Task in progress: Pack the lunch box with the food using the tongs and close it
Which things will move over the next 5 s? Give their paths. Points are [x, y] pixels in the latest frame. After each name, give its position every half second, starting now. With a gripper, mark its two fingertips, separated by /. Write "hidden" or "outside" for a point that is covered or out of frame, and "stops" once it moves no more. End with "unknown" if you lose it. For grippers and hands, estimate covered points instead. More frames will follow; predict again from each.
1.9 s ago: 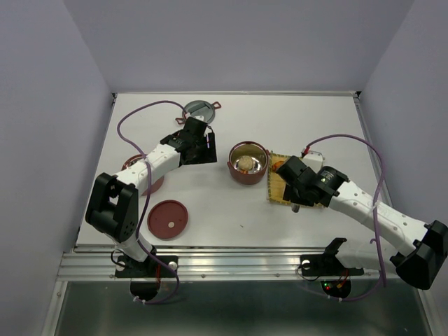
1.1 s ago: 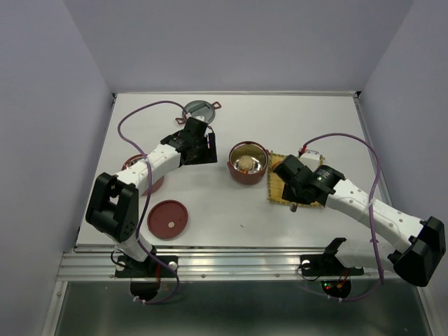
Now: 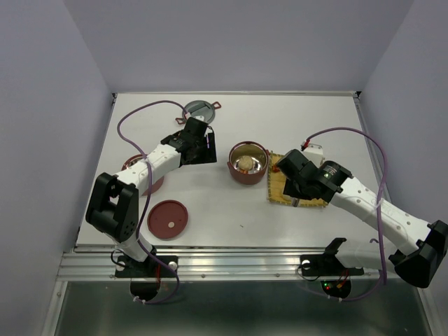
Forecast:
metal tongs: [288, 186] [287, 179] [284, 172] [275, 165] [262, 163] [258, 166] [263, 164] [280, 160] [297, 182] [297, 196] [295, 199]
small orange food piece: hidden hidden hidden hidden [255, 149] hidden hidden [253, 170] stops
robot's right gripper: [289, 189]/[299, 191] [288, 181]/[297, 183] [286, 174]/[295, 176] [276, 164]/[285, 165] [260, 166]/[269, 166] [257, 172]/[267, 172] [256, 171]/[266, 171] [280, 162]/[290, 164] [297, 186]/[307, 189] [293, 202]/[304, 204] [293, 204]/[302, 206]

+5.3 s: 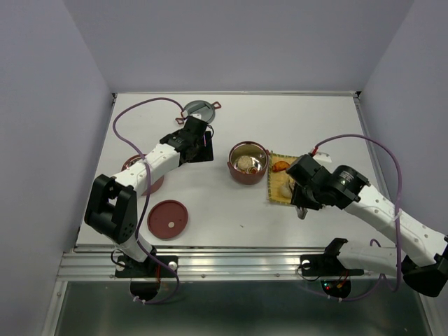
metal tongs: [295, 197] [295, 185] [281, 167] [272, 161] [266, 164] [260, 167] [265, 171] [278, 177] [291, 183] [303, 189] [307, 192]
pale round bun: [287, 190] [288, 175] [272, 157] [263, 152] [257, 155] [251, 158] [248, 160] stops
robot's right gripper: [293, 200]/[302, 202] [294, 187]/[302, 189] [283, 167]/[291, 168] [261, 162]/[268, 162] [256, 172]/[263, 172] [256, 172]/[264, 171] [255, 171]/[263, 170] [254, 171]/[264, 170] [271, 161]/[281, 162] [303, 186]/[312, 190] [304, 195]/[313, 199]

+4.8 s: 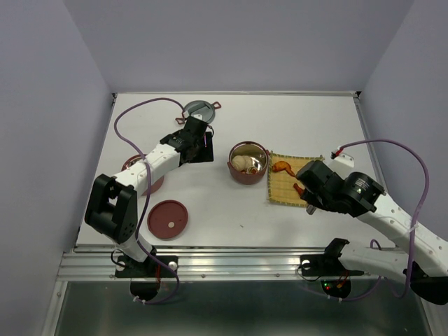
metal tongs: [310, 192] [304, 192] [304, 196] [305, 199] [303, 192] [299, 179] [302, 167] [306, 168] [310, 170] [307, 178] [302, 175]
yellow bamboo mat: [298, 180] [298, 180] [298, 180] [298, 180] [298, 180] [298, 180] [298, 180] [302, 179] [308, 178] stops
orange chicken wing: [283, 168] [283, 168] [283, 168] [283, 168] [283, 168] [283, 168] [286, 168] [290, 168] [294, 167] hidden hidden
small red drumstick: [300, 190] hidden hidden hidden hidden [300, 190] [300, 190] [305, 189] [310, 188] hidden [311, 188]
robot's left gripper: [193, 159]/[209, 158] [193, 159]/[210, 159] [193, 159]/[210, 159] [194, 160]/[210, 159] [194, 160]/[211, 160] [232, 177]/[248, 181] [266, 198]/[278, 204] [276, 197]/[279, 198] [283, 189]/[283, 189] [274, 170]/[274, 170] [243, 154]/[243, 154]
robot's right gripper: [306, 193]/[315, 197] [303, 194]/[312, 198] [304, 196]/[314, 201] [305, 200]/[314, 204] [302, 194]/[310, 197] [297, 180]/[304, 182] [303, 164]/[309, 166] [306, 164]/[313, 167] [309, 168]/[316, 170] [309, 181]/[315, 183] [305, 181]/[310, 184]

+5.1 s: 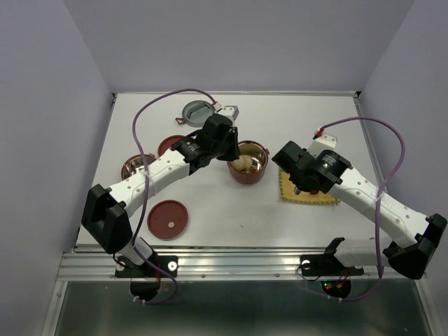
metal tongs: [301, 174] [304, 132] [336, 129] [341, 157] [339, 175] [338, 176] [335, 180] [332, 183] [329, 179] [324, 163] [310, 153]
pale round bun: hidden [326, 183] [326, 183] [326, 183] [326, 183] [326, 183] [326, 183] [326, 183] [322, 175] [314, 156] [297, 145]
robot's left gripper: [240, 152]/[240, 152] [224, 141]/[224, 141] [222, 140]/[222, 140] [224, 142]/[224, 142] [224, 142]/[224, 142] [224, 142]/[224, 142] [225, 143]/[225, 143] [225, 143]/[225, 143] [225, 143]/[225, 143] [224, 143]/[224, 143] [218, 141]/[218, 141]
robot's right gripper: [300, 173]/[306, 176] [293, 121]/[299, 123] [331, 129]/[336, 132] [336, 161]/[342, 164] [335, 180]/[341, 184] [332, 180]/[341, 187] [328, 185]/[339, 192] [325, 189]/[334, 194] [327, 180]/[336, 185] [327, 163]/[335, 168] [303, 152]/[311, 156]

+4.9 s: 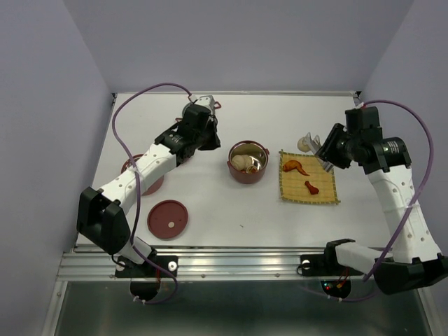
metal tongs: [318, 153] [287, 154] [267, 157] [268, 162] [267, 162] [267, 161] [268, 158] [285, 156] [304, 165] [305, 168] [307, 170]
pale round bun: [305, 144] [273, 147] [251, 151] [252, 157] [252, 157] [252, 157] [255, 159] stops
steel-lined red pot with handles: [143, 175] [143, 175] [143, 175] [143, 175] [143, 175] [143, 175] [143, 175] [143, 175] [144, 175] [148, 176] [163, 175]
robot's left gripper: [219, 141]/[219, 141] [212, 140]/[212, 140] [203, 139]/[203, 139] [203, 139]/[203, 139] [203, 139]/[203, 139] [203, 139]/[203, 139] [202, 141]/[202, 141] [178, 152]/[178, 152] [150, 161]/[163, 156] [161, 170]/[165, 168] [178, 166]/[178, 166]
robot's right gripper: [316, 154]/[323, 158] [274, 154]/[282, 156] [268, 161]/[275, 162] [267, 165]/[275, 166] [267, 165]/[276, 166] [265, 165]/[276, 167] [265, 164]/[274, 166] [282, 155]/[290, 157] [304, 171]/[312, 173] stops

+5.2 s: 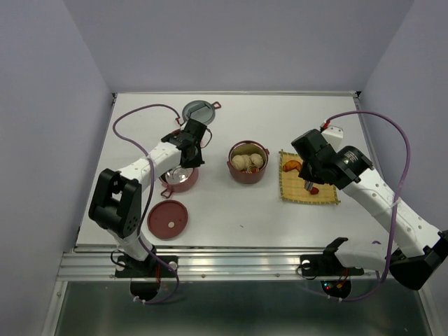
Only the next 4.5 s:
metal tongs: [307, 170] [307, 170] [307, 170] [307, 171] [307, 175] [312, 184] [313, 189] stops
small orange food piece: [253, 170] [254, 169] [256, 167] [266, 157] [268, 155] stops
pale round bun: [239, 163] hidden hidden hidden hidden [255, 147] stops
pale round bun: [246, 162] [247, 161] [250, 159] [261, 149] stops
pale round bun: [256, 160] [257, 160] [260, 158] [270, 148] stops
deep red lunch box pot: [248, 162] [249, 161] [252, 159] [263, 150] [265, 148] stops
steel-lined red pot with handles: [178, 172] [200, 181] [221, 187] [233, 175] [234, 176] [235, 176] [242, 179] [249, 182] [256, 184] [257, 184]
robot's left gripper: [196, 166]/[196, 166] [220, 179]/[220, 179] [240, 185]/[240, 185] [252, 173]/[252, 173] [242, 182]/[259, 186] [201, 161]/[218, 159] [201, 172]/[215, 169] [218, 182]/[232, 181] [219, 186]/[234, 186] [208, 178]/[223, 177]
robot's right gripper: [306, 171]/[312, 173] [306, 171]/[312, 173] [306, 171]/[312, 173] [305, 172]/[311, 174] [305, 176]/[311, 178] [311, 186]/[317, 189] [312, 192]/[321, 196] [311, 191]/[319, 195] [307, 190]/[316, 194] [306, 190]/[315, 194]

